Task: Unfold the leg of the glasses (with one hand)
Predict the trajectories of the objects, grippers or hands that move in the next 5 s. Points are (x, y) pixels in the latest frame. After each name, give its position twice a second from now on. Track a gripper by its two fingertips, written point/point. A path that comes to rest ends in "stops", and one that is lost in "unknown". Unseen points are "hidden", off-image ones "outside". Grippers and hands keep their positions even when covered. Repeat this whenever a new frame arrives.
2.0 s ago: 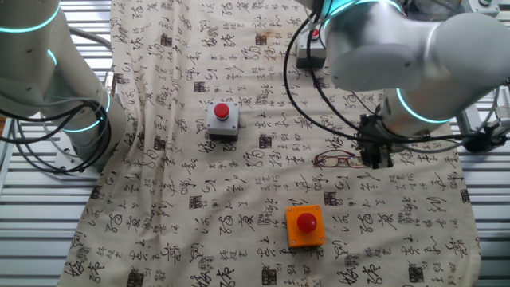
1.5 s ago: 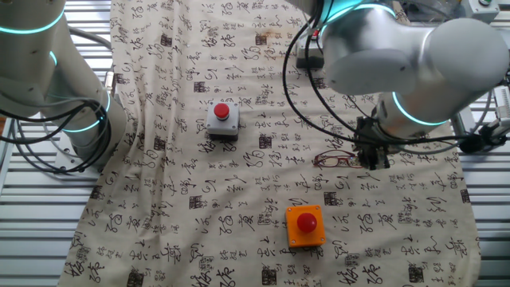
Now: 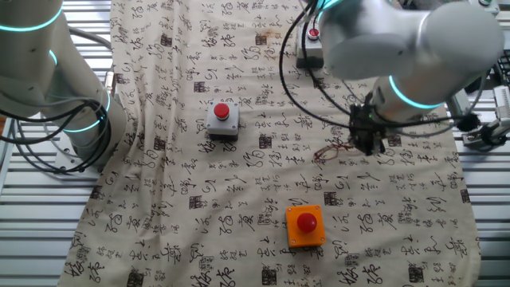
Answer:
red-framed glasses: (339, 150) (339, 136) (335, 129) (336, 131) stops
gripper: (351, 143)/(351, 144) (348, 130)/(348, 130) (343, 123)/(344, 126) (335, 120)/(341, 133) (329, 127)/(335, 140) (326, 132)/(329, 138) (328, 134)/(329, 136) (328, 134)/(329, 136) (328, 134)/(329, 136) (328, 134)/(329, 136) (337, 124)/(340, 129)

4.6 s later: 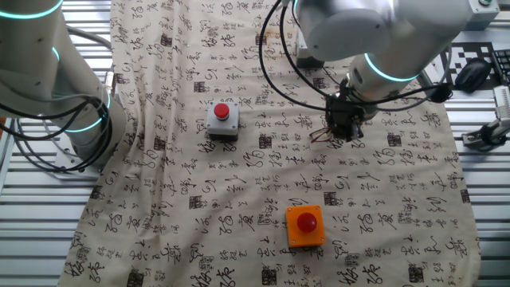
gripper: (328, 134)/(329, 136) (337, 124)/(340, 130) (337, 123)/(340, 130) (340, 124)/(343, 130) (341, 128)/(341, 128) (336, 128)/(339, 135) (336, 129)/(340, 136) (335, 124)/(339, 130) (334, 124)/(337, 131) (336, 130)/(340, 137) (336, 130)/(340, 137)

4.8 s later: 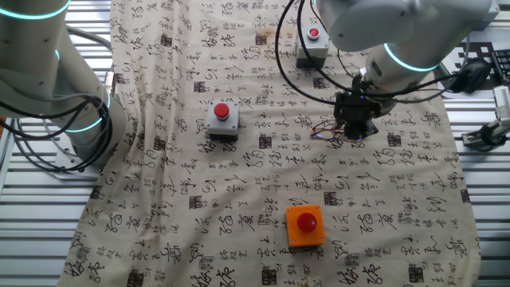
red-framed glasses: (338, 132) (338, 132) (338, 131) (339, 131) (339, 129) (341, 124) (343, 116) (346, 108) stops
gripper: (337, 131)/(341, 138) (336, 128)/(339, 135) (334, 128)/(337, 135) (335, 129)/(338, 136) (336, 131)/(336, 131) (340, 127)/(340, 128) (348, 108)/(348, 109) (346, 98)/(346, 99) stops

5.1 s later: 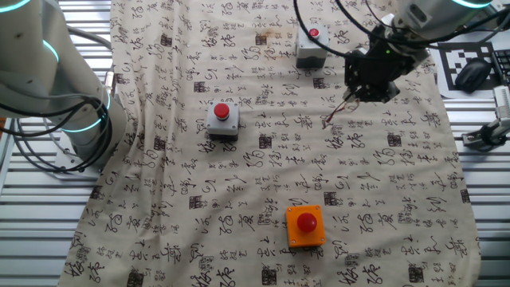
red-framed glasses: (346, 107) (346, 107) (346, 107) (346, 107) (346, 107) (345, 107) (342, 115) (337, 125) (332, 136) (328, 146) (327, 146)
gripper: (347, 101)/(347, 101) (347, 101)/(347, 101) (347, 101)/(347, 101) (347, 101)/(347, 101) (347, 101)/(347, 101) (346, 101)/(347, 102) (343, 110)/(343, 111) (338, 128)/(339, 128) (324, 144)/(324, 144) (330, 140)/(330, 140) (330, 140)/(330, 140)

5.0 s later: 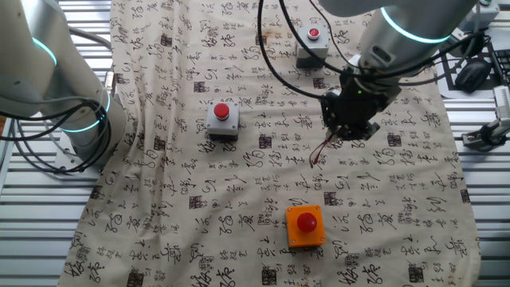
red-framed glasses: (327, 146) (327, 146) (328, 151) (328, 157) (331, 154) (332, 150) (334, 148) (332, 150) (335, 149) (346, 136) (354, 127)
gripper: (330, 140)/(330, 140) (331, 139)/(331, 139) (331, 144)/(332, 144) (328, 153)/(329, 153) (335, 146)/(335, 146) (336, 145)/(337, 145) (339, 141)/(339, 141) (337, 143)/(337, 143) (338, 143)/(338, 143) (348, 131)/(349, 131) (351, 124)/(351, 125)

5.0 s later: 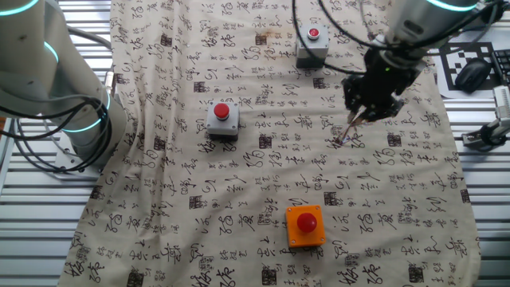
gripper: (351, 124)/(351, 125) (356, 108)/(370, 117) (352, 100)/(379, 118) (347, 92)/(373, 113) (350, 97)/(360, 107) (355, 102)/(355, 102) (355, 102)/(355, 102) (362, 124)/(362, 124) (365, 138)/(365, 138) (364, 138)/(364, 138) (362, 150)/(362, 150)

